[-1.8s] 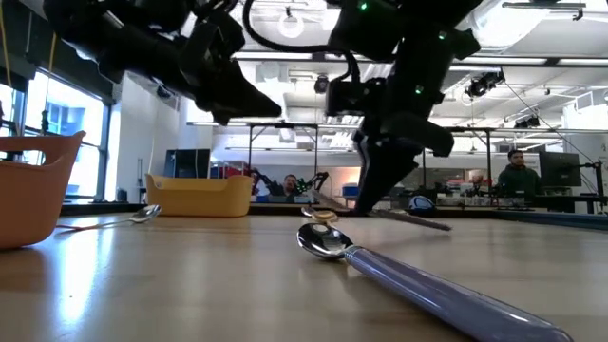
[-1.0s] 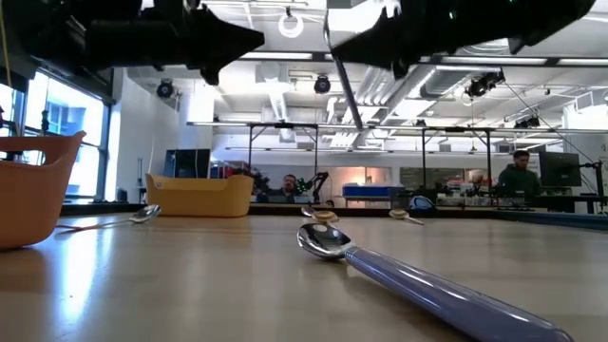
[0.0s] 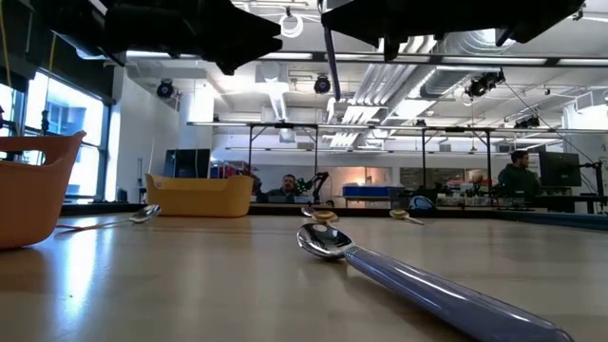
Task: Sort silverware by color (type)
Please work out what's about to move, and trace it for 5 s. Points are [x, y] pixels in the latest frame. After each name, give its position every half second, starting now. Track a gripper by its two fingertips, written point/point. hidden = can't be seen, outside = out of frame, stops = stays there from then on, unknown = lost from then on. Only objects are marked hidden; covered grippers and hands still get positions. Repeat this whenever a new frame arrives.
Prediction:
grey-handled silver spoon: [329, 46] [328, 38] [328, 30] [327, 36] [327, 46] [241, 100] [201, 139] [209, 166] hidden hidden hidden
robot's left gripper: [282, 42]/[281, 30] [290, 32]/[287, 16] [337, 34]/[338, 15] [344, 25]/[345, 21] [343, 47]/[343, 44] [246, 116]/[246, 115] [207, 145]/[207, 145] [201, 177]/[201, 178] [196, 178]/[196, 179] [191, 166]/[191, 168] [197, 145]/[197, 146]
robot's right gripper: [324, 21]/[324, 21] [323, 6]/[323, 6] outside outside outside/[324, 0] [326, 9]/[328, 20] [328, 10]/[329, 16] [328, 16]/[329, 21] [328, 19]/[329, 23] [328, 24]/[329, 28] [333, 72]/[335, 73]

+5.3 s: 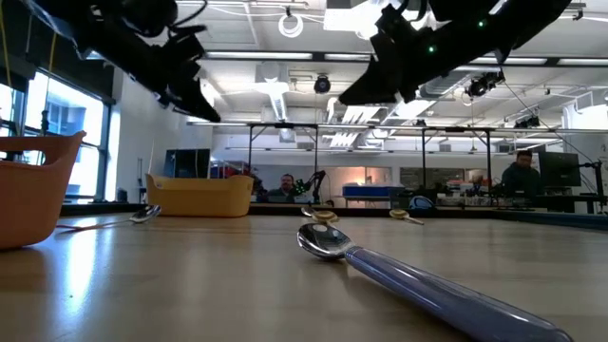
gold spoon: [326, 219] [326, 219] [326, 219] [326, 219] [326, 219] [326, 219] [335, 221] [363, 186] [457, 105] [570, 68] hidden
robot's left gripper: [218, 120]/[219, 120] [239, 99]/[240, 99] [251, 113]/[251, 112] [253, 108]/[253, 107] [253, 108]/[253, 108] [252, 96]/[252, 95] [248, 103]/[248, 103] [248, 103]/[248, 103] [248, 100]/[248, 100] stops
robot's right gripper: [341, 101]/[343, 102] [350, 119]/[354, 120] [347, 115]/[354, 119] [347, 119]/[354, 122] [354, 139]/[365, 145] [330, 187]/[349, 191] [321, 225]/[333, 225] [327, 211]/[327, 211] [425, 93]/[425, 93] outside outside

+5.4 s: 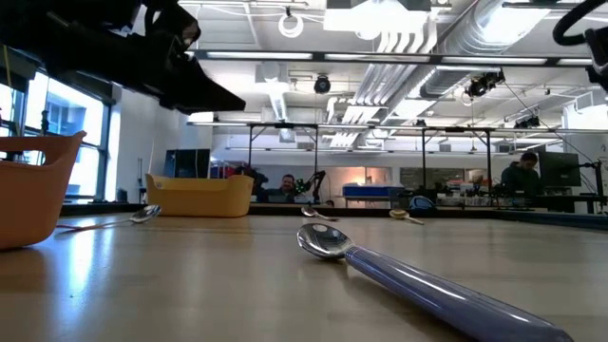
pink-handled silver spoon: [114, 221] [114, 221] [114, 221] [115, 221] [116, 221] [125, 213] [112, 141] [90, 51] hidden hidden hidden
robot's left gripper: [246, 105]/[246, 105] [214, 125]/[214, 125] [150, 136]/[150, 136] [119, 195]/[126, 197] [128, 225]/[135, 226] [131, 227]/[131, 227] [163, 152]/[163, 152] [95, 51]/[95, 51] outside outside outside
robot's right gripper: outside [512, 116]/[511, 116] [326, 83]/[326, 83] [331, 98]/[331, 98] [330, 99]/[330, 99] [330, 98]/[330, 98] [330, 99]/[330, 99] [331, 102]/[331, 102] [331, 103]/[331, 103] [332, 106]/[332, 106] [334, 114]/[334, 114]

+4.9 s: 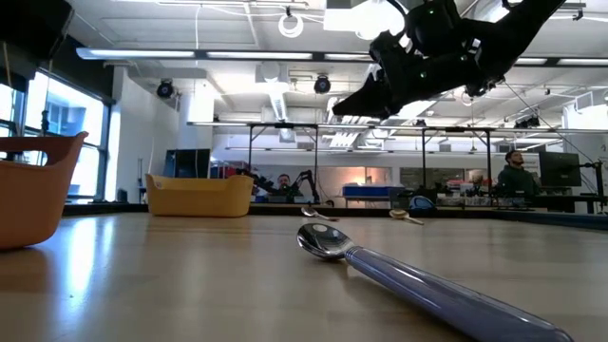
gold spoon: [406, 217] [406, 217] [406, 217] [406, 217] [406, 217] [438, 194] [491, 157] [560, 122] hidden hidden hidden
robot's left gripper: outside [117, 98]/[117, 96] [241, 79]/[240, 79] [244, 90]/[244, 90] stops
robot's right gripper: [333, 112]/[333, 112] [361, 143]/[361, 143] [405, 136]/[405, 136] [412, 195]/[412, 195] [405, 217]/[418, 217] [410, 225]/[411, 225] [429, 180]/[429, 180] [582, 113]/[582, 114] outside outside outside

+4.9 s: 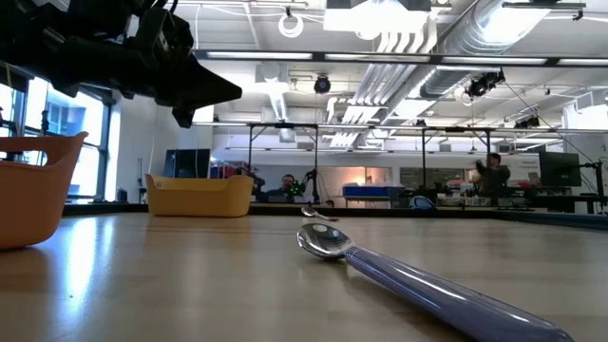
grey-handled silver spoon: [433, 290] [433, 290] [433, 290] [433, 290] [433, 290] [433, 290] [433, 290] [386, 254] [307, 196] [242, 141] [206, 146]
robot's left gripper: [242, 93]/[242, 93] [242, 90]/[242, 90] [286, 77]/[286, 77] [313, 81]/[312, 80] [279, 134]/[243, 130] [374, 188]/[342, 195] [367, 257]/[334, 269] [334, 271]/[331, 272] [276, 196]/[276, 196] [226, 145]/[226, 145] [196, 146]/[196, 146]
robot's right gripper: outside outside [506, 71]/[506, 71] [414, 62]/[414, 62] [394, 81]/[394, 81] [392, 84]/[392, 84] [393, 88]/[393, 88] [393, 88]/[393, 88] [395, 92]/[395, 92] stops

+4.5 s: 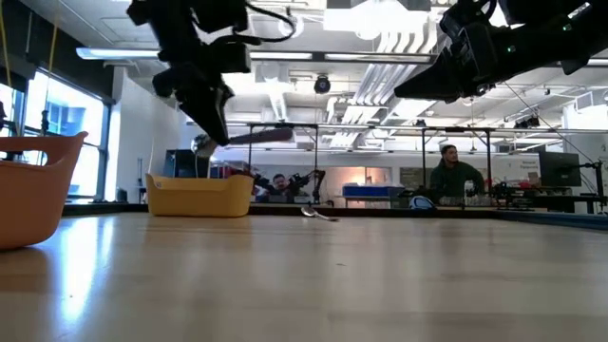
grey-handled silver spoon: [242, 141] [206, 146] hidden hidden hidden hidden hidden hidden hidden hidden hidden
pink-handled silver spoon: [318, 215] [318, 215] [318, 215] [318, 215] [318, 215] [318, 215] [318, 215] [318, 215] [318, 215] [319, 196] [321, 165]
robot's left gripper: [226, 145]/[226, 145] [196, 146]/[196, 146] [196, 183]/[196, 183] [190, 193]/[190, 193] [186, 187]/[188, 188] [204, 154]/[204, 154] [220, 118]/[220, 118] [216, 110]/[216, 109] stops
robot's right gripper: [395, 94]/[395, 94] [395, 94]/[395, 94] [395, 100]/[395, 100] [395, 101]/[395, 101] [397, 115]/[397, 115] [395, 113]/[395, 113] [377, 106]/[377, 106] [330, 175]/[341, 176] [314, 205]/[325, 206] [327, 216]/[330, 216] [324, 182]/[324, 182]

